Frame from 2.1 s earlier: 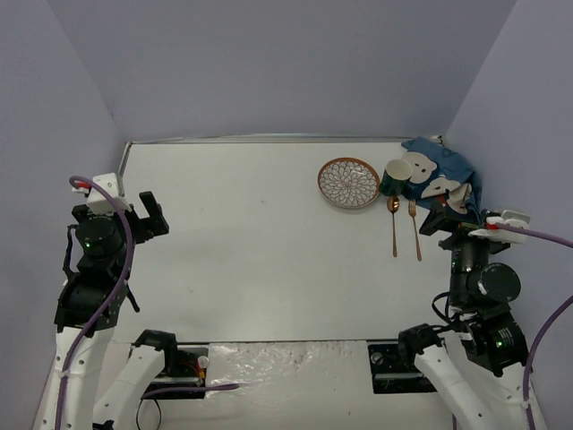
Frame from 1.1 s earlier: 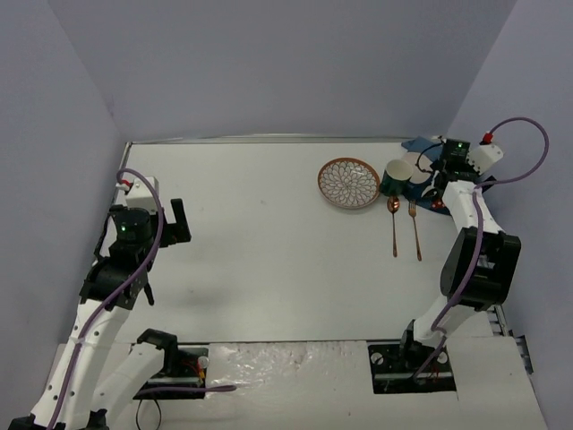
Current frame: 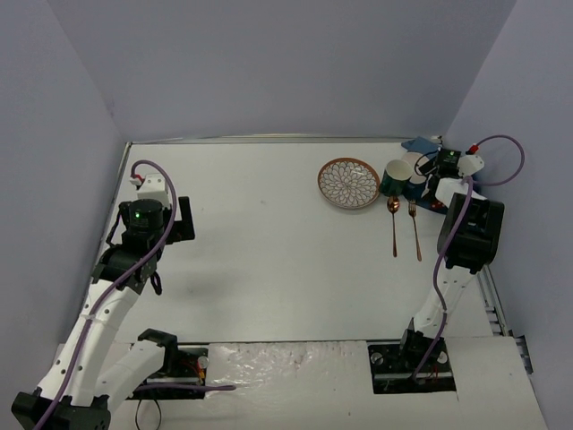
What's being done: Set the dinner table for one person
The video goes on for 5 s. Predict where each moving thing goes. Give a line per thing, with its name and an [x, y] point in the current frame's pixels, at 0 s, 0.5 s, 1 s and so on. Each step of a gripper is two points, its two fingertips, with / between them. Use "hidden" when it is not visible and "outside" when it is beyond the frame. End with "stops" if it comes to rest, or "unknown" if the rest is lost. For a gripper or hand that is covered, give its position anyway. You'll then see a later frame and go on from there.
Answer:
blue cartoon placemat: [441, 179] [441, 179] [436, 172] [420, 164] [380, 162] [315, 168] [262, 239] [255, 249] [255, 249] [254, 250] [249, 249]
robot's left gripper: [151, 224]/[186, 221] [152, 225]/[187, 221] [152, 224]/[187, 221] [152, 224]/[188, 221] [151, 224]/[187, 221] [144, 230]/[180, 224] [130, 245]/[167, 234] [164, 244]/[194, 231] [181, 230]/[207, 219] [191, 227]/[209, 220] [205, 218]/[205, 218]
robot's right gripper: [429, 172]/[443, 191] [436, 184]/[436, 184] [450, 131]/[450, 131] [422, 128]/[422, 128] [409, 88]/[409, 88] [307, 102]/[307, 102] [248, 262]/[260, 256] [285, 209]/[313, 201] [304, 224]/[330, 215] [310, 225]/[337, 217] [311, 225]/[337, 218]

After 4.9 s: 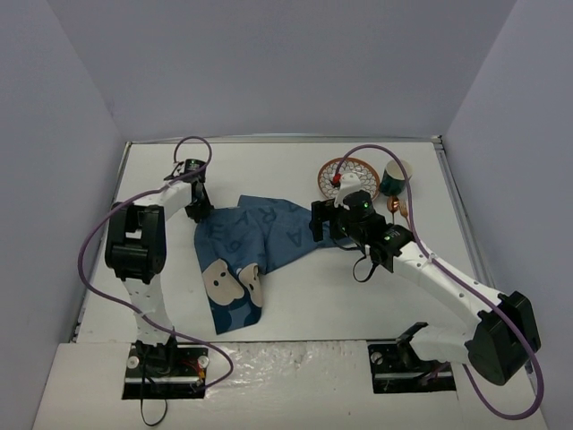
blue cartoon placemat: [252, 248] [232, 251] [225, 255] [224, 255] [224, 256] [224, 256] [222, 223] [227, 208] [227, 240] [220, 184] [210, 211]
robot's left gripper: [205, 218]/[205, 218] [177, 205]/[177, 205] [174, 231]/[174, 231] [173, 239]/[173, 239] [171, 241]/[171, 241] [167, 243]/[167, 243] [149, 200]/[149, 200] [106, 206]/[106, 206] [129, 190]/[129, 190] [104, 155]/[104, 155] [86, 180]/[86, 180]
robot's right gripper: [311, 225]/[337, 218] [313, 226]/[339, 223] [314, 196]/[338, 203] [312, 201]/[332, 212] [309, 197]/[326, 210] [319, 205]/[319, 206] [333, 165]/[333, 165] [350, 165]/[350, 165] [325, 157]/[325, 157] [324, 129]/[324, 129] [349, 137]/[349, 137]

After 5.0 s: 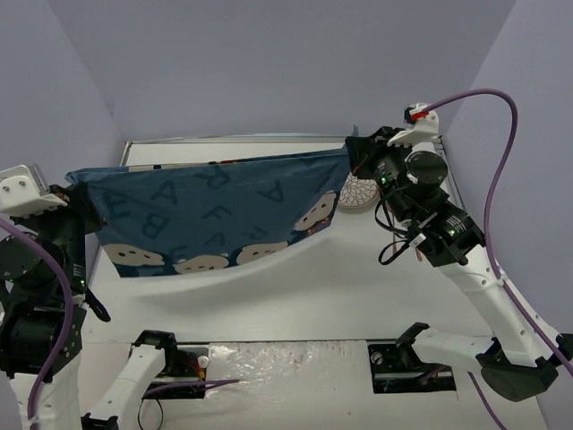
blue cartoon placemat: [209, 212] [229, 233] [234, 232] [227, 220] [225, 217] [225, 216] [224, 213] [222, 205] stops
robot's left gripper: [86, 180]/[86, 180] [137, 172]/[137, 172] [140, 185]/[140, 185] [133, 153]/[157, 148] [121, 177]/[152, 166] [147, 223]/[170, 215] [141, 216]/[163, 206] [140, 203]/[160, 193] [139, 201]/[161, 191] [115, 167]/[143, 152] [128, 206]/[160, 193]
robot's right gripper: [349, 138]/[349, 138] [312, 141]/[312, 141] [292, 173]/[292, 173] [291, 149]/[311, 152] [285, 167]/[312, 167] [296, 224]/[309, 222] [291, 211]/[303, 209] [289, 206]/[302, 204] [289, 205]/[302, 204] [307, 162]/[332, 165] [346, 188]/[369, 202]

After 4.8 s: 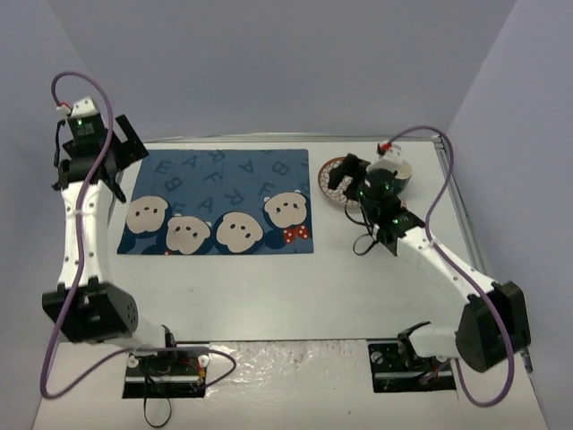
flower-patterned plate with brown rim: [348, 183] [348, 183] [348, 183] [347, 182] [345, 185] [333, 180] [274, 180] [238, 192] [226, 193] [221, 192] [219, 191]
robot's left gripper: [108, 169]/[139, 153] [148, 218]/[181, 211] [145, 225]/[179, 218] stops
robot's right gripper: [330, 173]/[356, 181] [353, 192]/[373, 210] [351, 204]/[362, 222] [352, 198]/[356, 210] [356, 206]/[356, 206] [354, 206]/[354, 206] [301, 176]/[301, 177] [260, 197]/[261, 198] [250, 197]/[251, 197] [243, 196]/[244, 196] [243, 199]/[243, 199]

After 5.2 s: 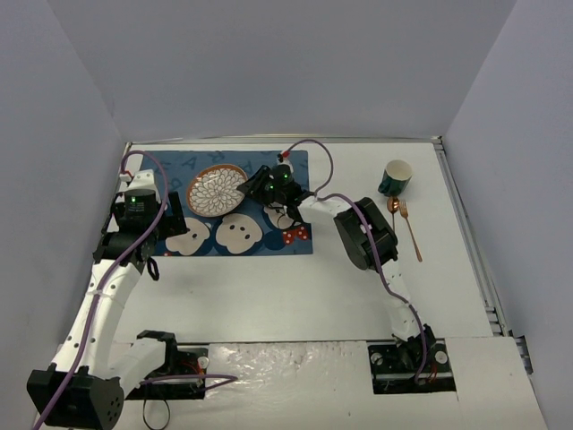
dark green mug: [396, 177] [396, 177] [396, 177] [396, 177] [396, 177] [396, 177] [394, 177] [389, 177] [345, 164] [308, 144] [294, 143]
robot's right gripper: [236, 189]/[241, 192] [239, 197]/[248, 203] [253, 192]/[269, 197] [354, 167]/[380, 176] [369, 183]/[389, 191] [376, 181]/[391, 189] [386, 184]/[391, 187] [380, 182]/[382, 183] [342, 177]/[344, 177] [311, 154]/[313, 153] [300, 153]/[302, 152]

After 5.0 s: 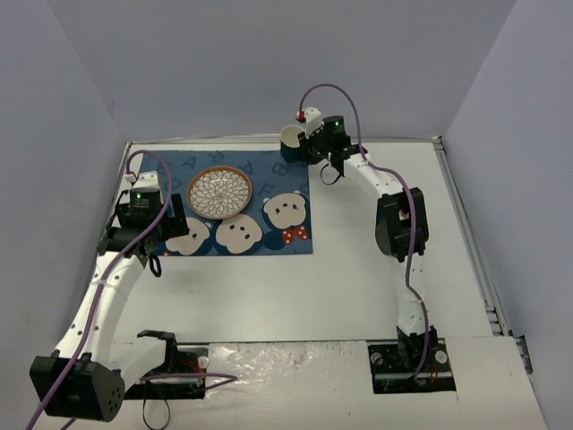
copper spoon: hidden hidden hidden hidden [394, 224] [394, 224] [393, 223] [371, 214] [321, 206] [276, 210] [278, 211]
robot's right gripper: [300, 153]/[301, 151] [295, 160]/[297, 159] [295, 162]/[296, 161] [300, 162]/[312, 154] [384, 176]/[405, 176] [390, 219]/[400, 220] [390, 220]/[395, 221] [379, 216]/[379, 216] [290, 187]/[290, 187] [276, 203]/[276, 203] [276, 203]/[276, 203]

